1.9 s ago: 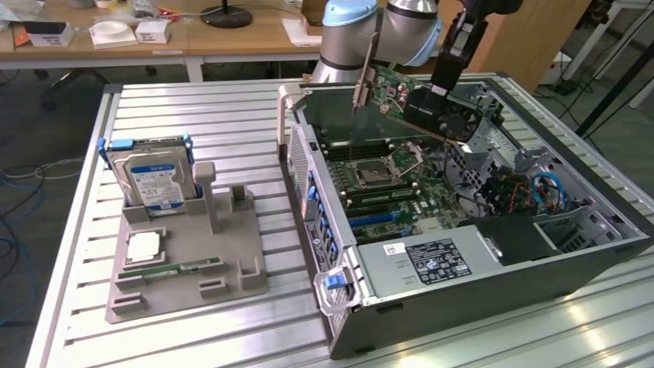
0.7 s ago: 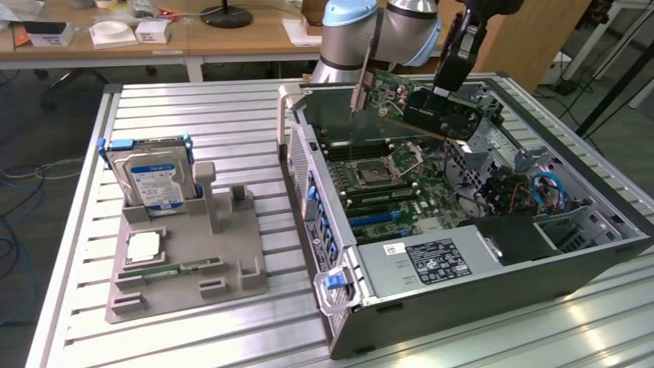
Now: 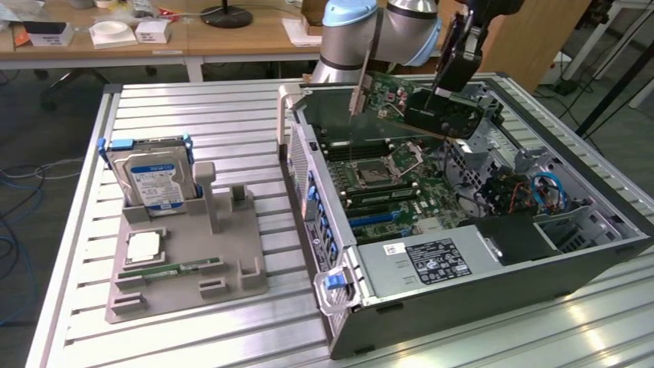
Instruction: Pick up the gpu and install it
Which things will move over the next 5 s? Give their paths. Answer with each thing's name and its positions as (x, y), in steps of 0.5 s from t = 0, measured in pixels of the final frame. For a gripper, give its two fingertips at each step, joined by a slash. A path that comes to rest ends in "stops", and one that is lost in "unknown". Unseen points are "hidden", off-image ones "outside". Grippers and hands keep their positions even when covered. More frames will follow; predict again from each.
green graphics card with black cooler: (417, 104) (417, 105) (416, 107) (414, 111) (412, 116) (411, 122) (410, 128) (409, 134) (408, 141) (405, 148) (403, 153)
gripper: (433, 103)/(432, 110) (433, 103)/(432, 110) (432, 105)/(432, 112) (430, 109)/(431, 117) (429, 114)/(431, 122) (428, 120)/(431, 127) (426, 126)/(429, 133) (424, 130)/(428, 138) (422, 136)/(427, 143) (421, 141)/(426, 149) (419, 146)/(423, 154)

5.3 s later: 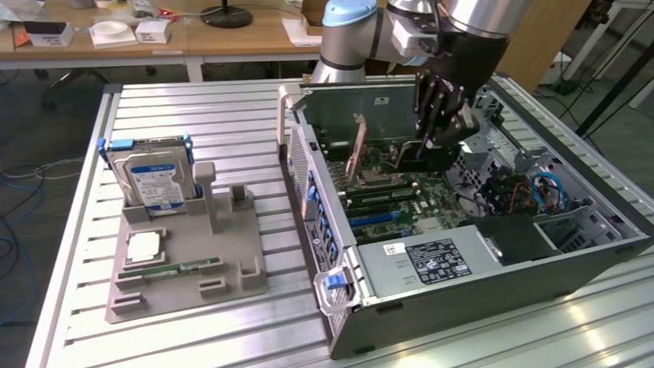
green graphics card with black cooler: (403, 155) (402, 159) (401, 162) (399, 164) (397, 169) (394, 175) (392, 179) (390, 183) (389, 186) (385, 191) (381, 195)
gripper: (418, 149)/(422, 157) (417, 153)/(421, 160) (418, 154)/(422, 162) (415, 157)/(419, 165) (411, 162)/(415, 169) (408, 166)/(413, 174) (406, 171)/(411, 178) (404, 175)/(409, 182) (401, 179)/(405, 186) (396, 183)/(400, 191) (391, 186)/(395, 194)

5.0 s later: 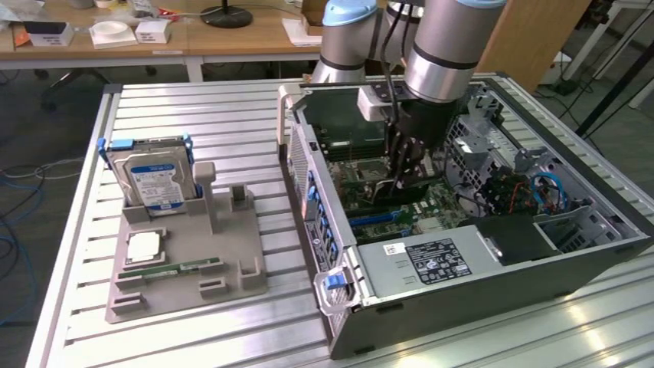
green graphics card with black cooler: (381, 195) (378, 199) (375, 202) (374, 204) stops
gripper: (391, 186)/(395, 194) (389, 189)/(393, 197) (384, 193)/(387, 201) (382, 197)/(385, 204) stops

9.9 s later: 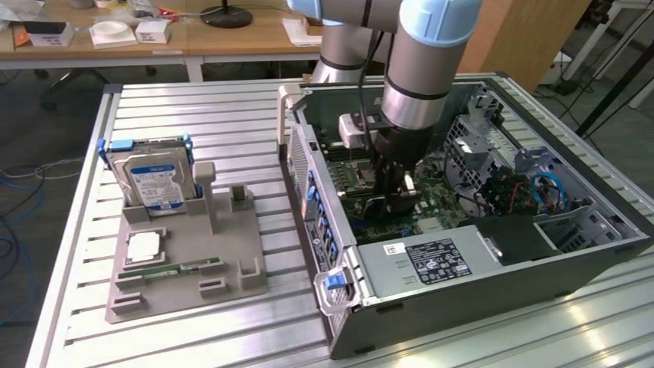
gripper: (378, 198)/(385, 215) (381, 188)/(389, 207) (382, 188)/(388, 202) (383, 192)/(386, 198) (385, 195)/(385, 195) (385, 195)/(385, 195) (385, 195)/(385, 195) (384, 195)/(385, 195) (380, 198)/(380, 199) (378, 200)/(379, 200) (375, 195)/(375, 196)

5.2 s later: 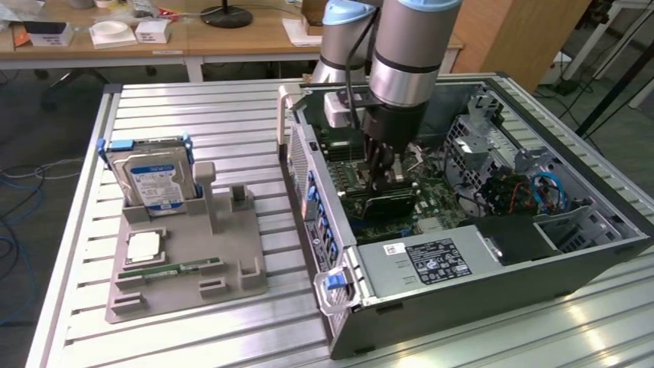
gripper: (372, 195)/(372, 195) (363, 195)/(363, 195) (359, 192)/(359, 192) (354, 191)/(354, 191) (347, 191)/(347, 192) (341, 192)/(341, 192) (338, 191)/(338, 191) stops

